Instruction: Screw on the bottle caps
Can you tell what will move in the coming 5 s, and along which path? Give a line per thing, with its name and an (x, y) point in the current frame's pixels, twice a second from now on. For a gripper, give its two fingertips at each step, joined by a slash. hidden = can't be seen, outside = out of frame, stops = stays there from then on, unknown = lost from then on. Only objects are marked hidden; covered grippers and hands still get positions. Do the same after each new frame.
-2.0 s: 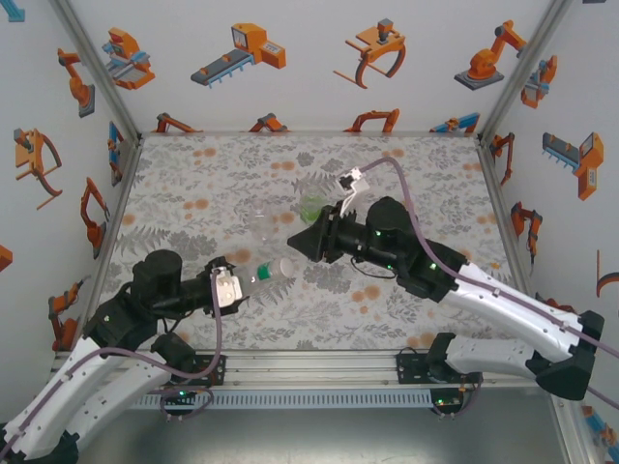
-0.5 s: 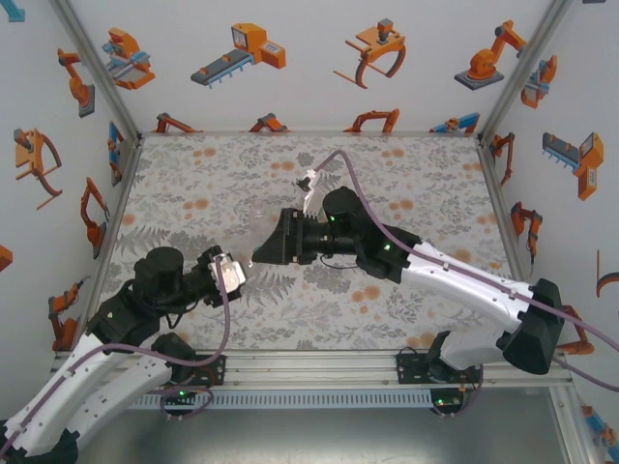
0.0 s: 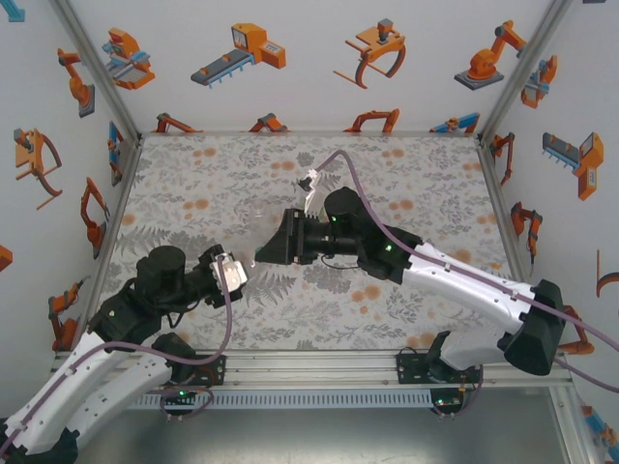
clear bottle with white cap: (242, 265) (272, 257) (318, 228) (365, 198) (368, 197) (368, 197) (368, 197) hidden hidden (368, 197) (368, 197)
robot's left gripper: (244, 255)/(253, 278) (245, 253)/(257, 285) (244, 253)/(256, 286) (244, 253)/(256, 285) (245, 253)/(256, 285) (244, 250)/(257, 284) (225, 229)/(249, 256) (210, 226)/(242, 256) (244, 182)/(272, 215) (245, 165)/(269, 198) (248, 170)/(270, 205)
robot's right gripper: (260, 235)/(271, 236) (305, 221)/(318, 221) (354, 190)/(370, 189) (360, 164)/(376, 162) (362, 167)/(377, 165) (361, 162)/(381, 160) (345, 162)/(366, 156) (317, 201)/(335, 190) (309, 198)/(328, 185) (310, 198)/(329, 185) (305, 205)/(326, 191)

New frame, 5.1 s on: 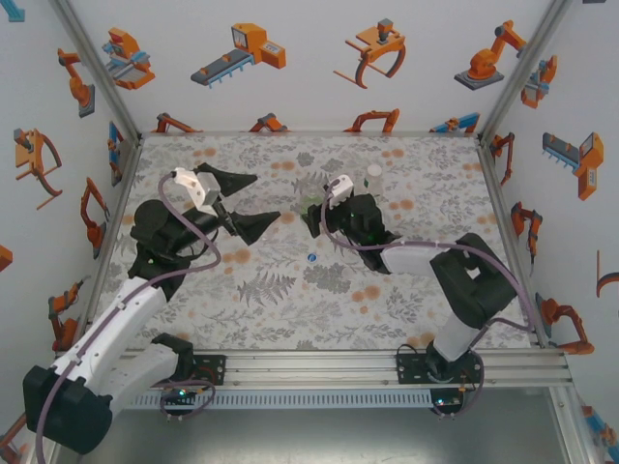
green-tinted bottle: (311, 204) (311, 204) (311, 204) (313, 203) (317, 211) (313, 221) (295, 216) (290, 214) (284, 212) stops
robot's left gripper: (252, 171)/(273, 206) (255, 173)/(275, 207) (257, 175)/(276, 208) (258, 175)/(277, 208) (269, 182)/(283, 218) (282, 194)/(285, 238) (291, 197)/(291, 239) (293, 202)/(292, 235) (296, 210)/(294, 232) (297, 212)/(295, 234) (297, 208)/(295, 242)
robot's right gripper: (304, 204)/(326, 190) (301, 202)/(322, 191) (301, 200)/(320, 190) (304, 201)/(318, 192) (306, 208)/(317, 194) (307, 218)/(311, 200) (292, 215)/(291, 194) (276, 218)/(276, 196) (278, 217)/(281, 190) (280, 211)/(283, 187) (277, 212)/(279, 190)

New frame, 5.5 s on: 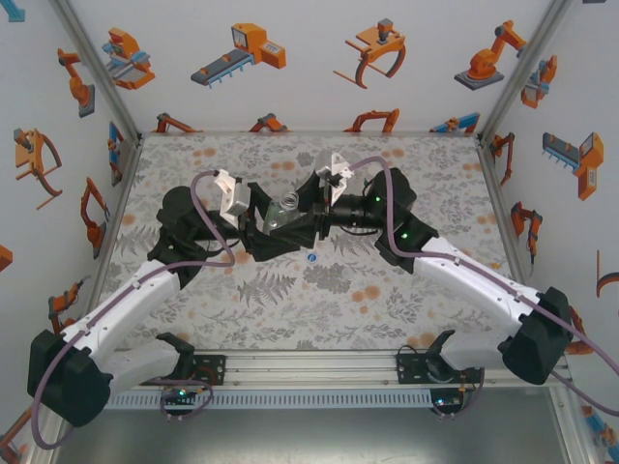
green-tinted bottle: (280, 217) (281, 216) (282, 215) (274, 222) (270, 221) (269, 219) (268, 218) (267, 218) (267, 218) (270, 220) (276, 232)
robot's left gripper: (296, 213)/(295, 238) (294, 211)/(295, 233) (295, 208)/(296, 229) (284, 218)/(286, 241) (278, 212)/(283, 234) (276, 211)/(283, 233) (274, 210)/(281, 231) (274, 210)/(281, 231) (274, 210)/(282, 231) (277, 212)/(284, 232) (284, 225)/(287, 247)
robot's right gripper: (274, 216)/(276, 195) (295, 211)/(304, 185) (337, 212)/(356, 197) (336, 245)/(352, 240) (343, 258)/(360, 256) (341, 253)/(355, 251) (338, 256)/(353, 254) (338, 257)/(351, 256) (338, 259)/(350, 258) (338, 254)/(350, 252) (329, 240)/(340, 234)

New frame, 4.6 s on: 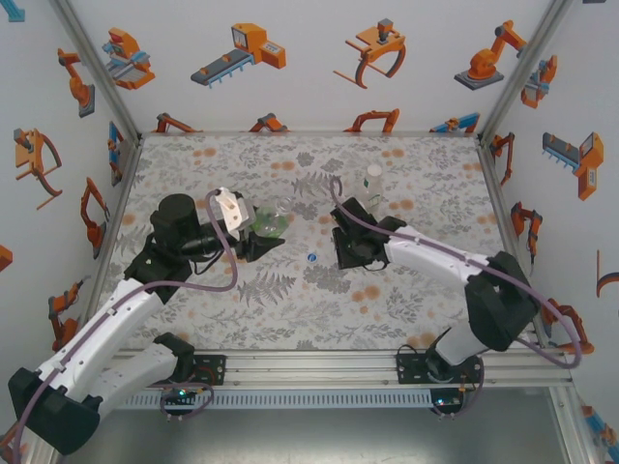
green-tinted bottle: (271, 220) (277, 234) (282, 242) (286, 246) (287, 249) (291, 254) (293, 262) (292, 263) (291, 264) stops
translucent bottle cap: hidden hidden hidden hidden (320, 243) (329, 249) (326, 250) (319, 254) (316, 256) (314, 258) (310, 255)
robot's left gripper: (278, 213)/(285, 234) (285, 229)/(288, 251) (291, 234)/(292, 256) (296, 239)/(297, 260) (297, 241)/(298, 262) (300, 247)/(299, 268) (304, 259)/(299, 280) stops
robot's right gripper: (337, 250)/(349, 248) (330, 237)/(340, 230) (331, 210)/(341, 205) (315, 213)/(325, 209) (306, 216)/(314, 209) (325, 253)/(323, 236) (317, 258)/(313, 241) (312, 265)/(307, 247) (309, 267)/(303, 249) stops

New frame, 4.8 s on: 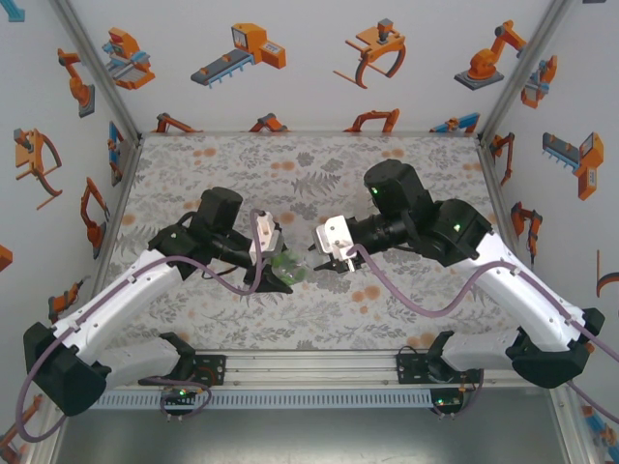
green-tinted bottle: (289, 267) (284, 264) (280, 253) (279, 247) (281, 250) (288, 259) (290, 263) (292, 268) (290, 265) (279, 250) (273, 241)
translucent bottle cap: (312, 258) (307, 251) (294, 239) (290, 230) (293, 231) (307, 247) (309, 252) (310, 256) (307, 253) (294, 237) (289, 224)
robot's left gripper: (303, 264)/(297, 285) (296, 256)/(294, 277) (290, 242)/(291, 263) (288, 238)/(292, 258) (294, 240)/(296, 261) (304, 257)/(300, 278) (306, 265)/(300, 285) (306, 268)/(300, 288) (304, 264)/(300, 284) (287, 237)/(291, 258) (283, 230)/(289, 250)
robot's right gripper: (307, 270)/(301, 252) (298, 255)/(297, 238) (289, 219)/(296, 210) (297, 207)/(306, 208) (302, 206)/(320, 201) (308, 263)/(309, 230) (307, 271)/(302, 239) (303, 265)/(299, 242) (300, 259)/(298, 242) (291, 216)/(300, 210) (296, 202)/(307, 205)

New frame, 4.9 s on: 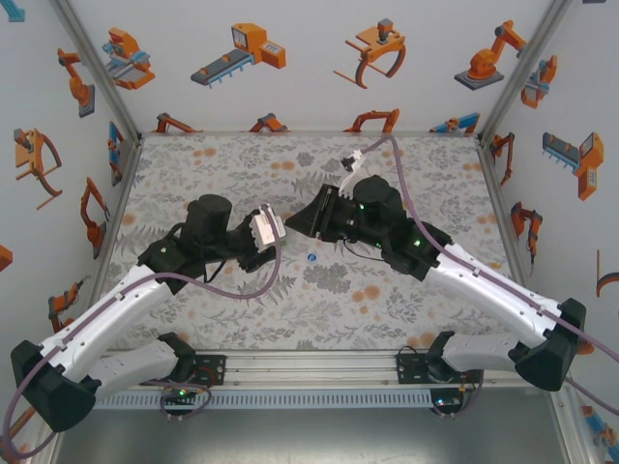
green-tinted bottle: (272, 239) (279, 247) (284, 266) (285, 267) (285, 267) (282, 262) (277, 250) (273, 238) (280, 245) (287, 260) (289, 270)
translucent bottle cap: (288, 222) (290, 230) (302, 257) (303, 259) (303, 259) (299, 251) (293, 233) (289, 217) (299, 231) (308, 254) (311, 266)
robot's left gripper: (282, 230)/(288, 250) (291, 235)/(295, 256) (300, 261)/(297, 283) (301, 263)/(297, 285) (301, 264)/(297, 286) (300, 259)/(296, 281) (284, 235)/(289, 256) (283, 227)/(289, 247) (291, 234)/(295, 255) (299, 257)/(297, 277) (301, 270)/(297, 290)
robot's right gripper: (295, 202)/(305, 205) (310, 192)/(326, 184) (303, 252)/(305, 225) (303, 267)/(300, 238) (298, 265)/(295, 244) (296, 258)/(295, 241) (286, 208)/(294, 201) (302, 190)/(307, 190) (307, 211)/(315, 200) (320, 272)/(321, 245) (308, 276)/(307, 251)

